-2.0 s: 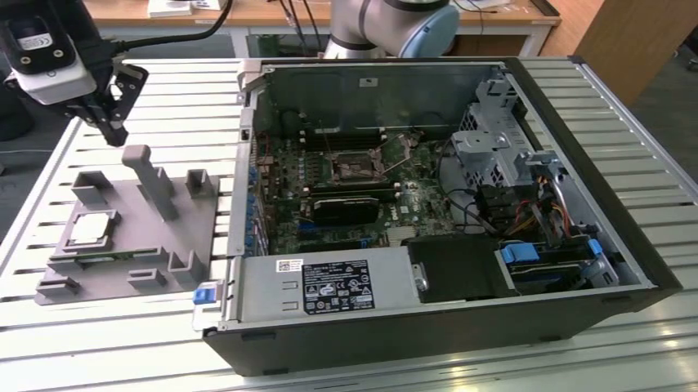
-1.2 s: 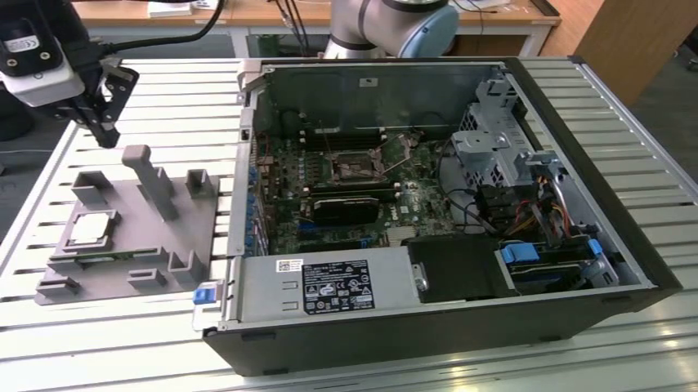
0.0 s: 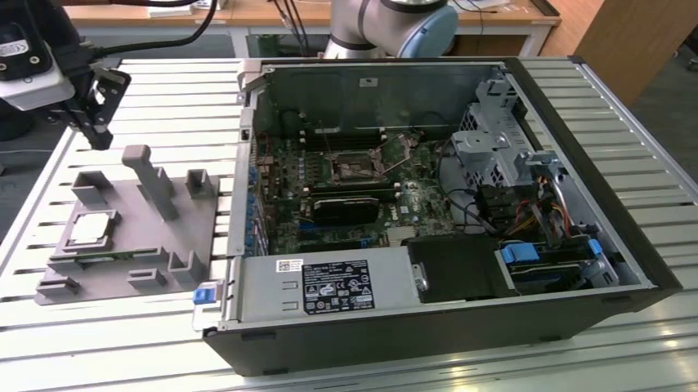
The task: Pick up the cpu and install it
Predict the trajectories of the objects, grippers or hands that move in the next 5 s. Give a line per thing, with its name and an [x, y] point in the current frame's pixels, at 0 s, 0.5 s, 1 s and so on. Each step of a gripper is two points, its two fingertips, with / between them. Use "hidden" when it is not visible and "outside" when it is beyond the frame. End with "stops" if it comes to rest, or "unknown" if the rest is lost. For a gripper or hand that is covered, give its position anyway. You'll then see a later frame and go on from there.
gripper: [111, 174]/[111, 174] [108, 175]/[108, 175] [106, 175]/[105, 175] [103, 176]/[103, 176] [100, 177]/[100, 177] [97, 178]/[96, 178] [93, 179]/[93, 179] [90, 179]/[89, 179] [86, 180]/[85, 180] [78, 182]/[77, 182] [69, 187]/[69, 187]

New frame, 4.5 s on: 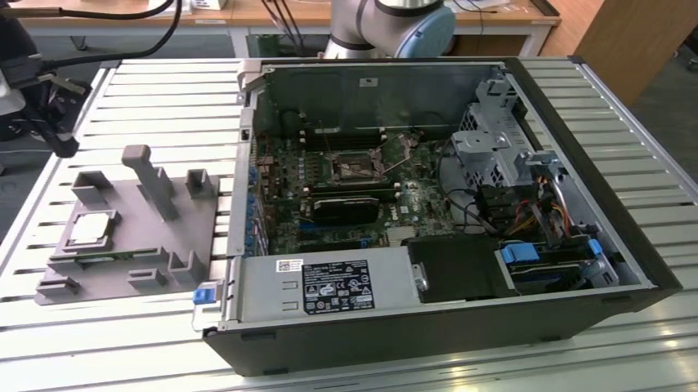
gripper: [78, 182]/[77, 182] [69, 187]/[69, 187] [62, 189]/[61, 189] [55, 191]/[54, 191] [52, 193]/[52, 193] [53, 194]/[52, 194] [54, 197]/[53, 197] [54, 200]/[53, 200] [58, 203]/[50, 203] [68, 205]/[44, 206] [79, 209]/[36, 210]

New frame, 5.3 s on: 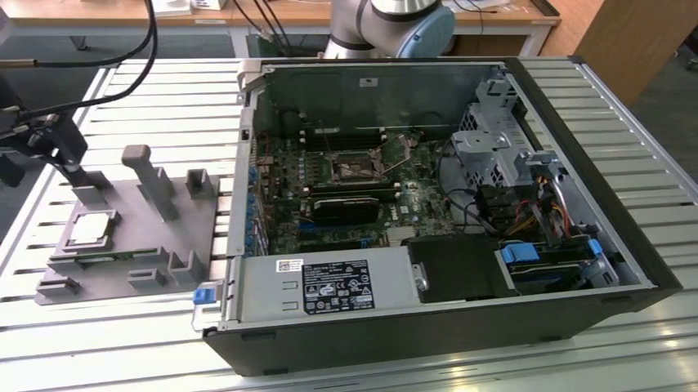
gripper: [85, 211]/[34, 212] [90, 214]/[35, 215] [91, 216]/[37, 217] [93, 217]/[39, 219] [94, 218]/[40, 220] [95, 219]/[42, 221] [96, 220]/[43, 222] stops

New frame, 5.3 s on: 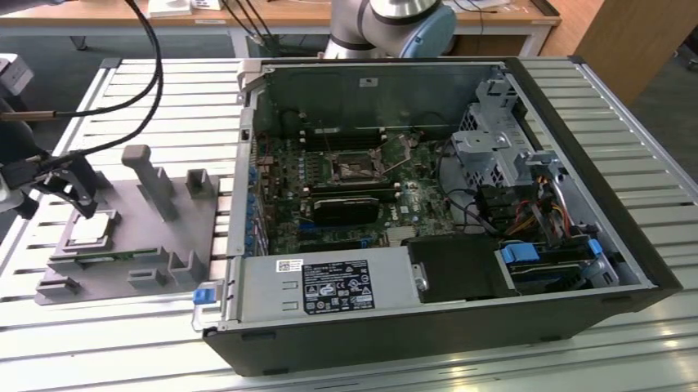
gripper: [99, 231]/[47, 232] [94, 235]/[40, 236] [88, 229]/[34, 231] [82, 224]/[27, 226] [77, 218]/[20, 220] stops

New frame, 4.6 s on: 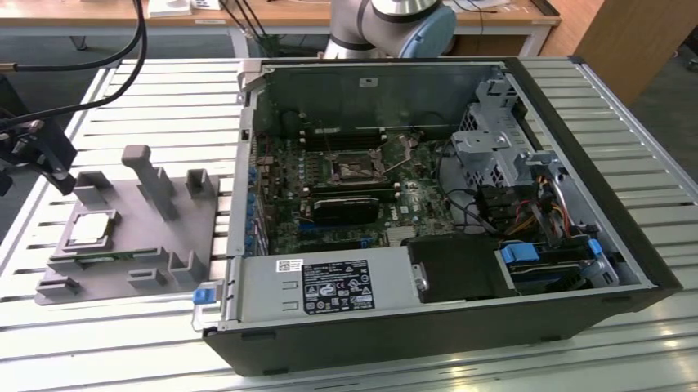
gripper: [78, 219]/[21, 221] [79, 220]/[22, 221] [79, 220]/[23, 222] [80, 221]/[24, 223] [81, 222]/[25, 224] [82, 222]/[25, 225] [82, 223]/[26, 225] [83, 224]/[27, 226] [84, 225]/[29, 227] stops

